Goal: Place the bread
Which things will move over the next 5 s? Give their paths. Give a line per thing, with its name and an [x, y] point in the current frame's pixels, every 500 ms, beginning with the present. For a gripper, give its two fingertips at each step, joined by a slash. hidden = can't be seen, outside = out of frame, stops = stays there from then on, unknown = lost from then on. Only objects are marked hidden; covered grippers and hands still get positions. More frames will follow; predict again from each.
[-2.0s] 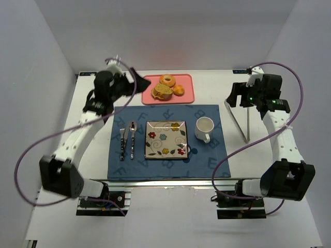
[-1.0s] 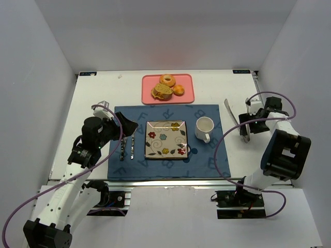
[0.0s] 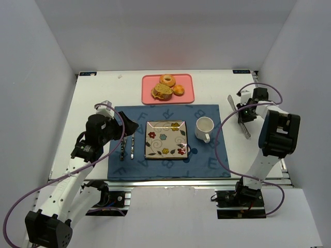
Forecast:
metal tongs: [239, 116] [222, 91] [204, 89] [195, 90] [197, 89] [195, 96] [183, 125] [180, 131] [180, 119] [185, 86] [185, 81]
small round bun: [178, 90] [178, 90] [178, 90] [179, 90] [179, 88] [173, 95] [159, 129] [157, 136] [160, 134] stops
robot's left gripper: [124, 128]/[137, 124] [124, 127]/[137, 123] [122, 127]/[135, 123] [120, 128]/[133, 123] stops
robot's right gripper: [240, 122]/[241, 121] [226, 93]/[234, 91] [200, 91]/[207, 88] [194, 97]/[200, 95] [198, 92]/[201, 91] [200, 97]/[201, 96] [185, 131]/[186, 129] [183, 135]/[184, 133] [183, 126]/[187, 123] [187, 93]/[191, 91] [184, 85]/[191, 86]

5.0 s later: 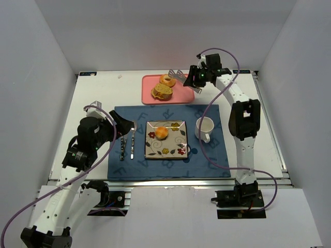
metal tongs: [185, 81] [185, 83] [184, 85] [185, 85] [191, 84] [194, 99] [193, 127] [195, 137] [202, 126] [222, 97] [242, 114]
golden bagel: [167, 81] [167, 81] [167, 81] [168, 80] [173, 80] [167, 98] [164, 132] [169, 144] stops
robot's right gripper: [184, 85]/[190, 86] [184, 87]/[190, 88] [183, 90]/[188, 91] [184, 90]/[186, 91] [194, 82]/[196, 83] [199, 90]/[201, 90] [196, 134]/[197, 131] [201, 141]/[202, 136] [200, 137]/[202, 132] [223, 102]/[225, 101] [238, 119]/[246, 120]

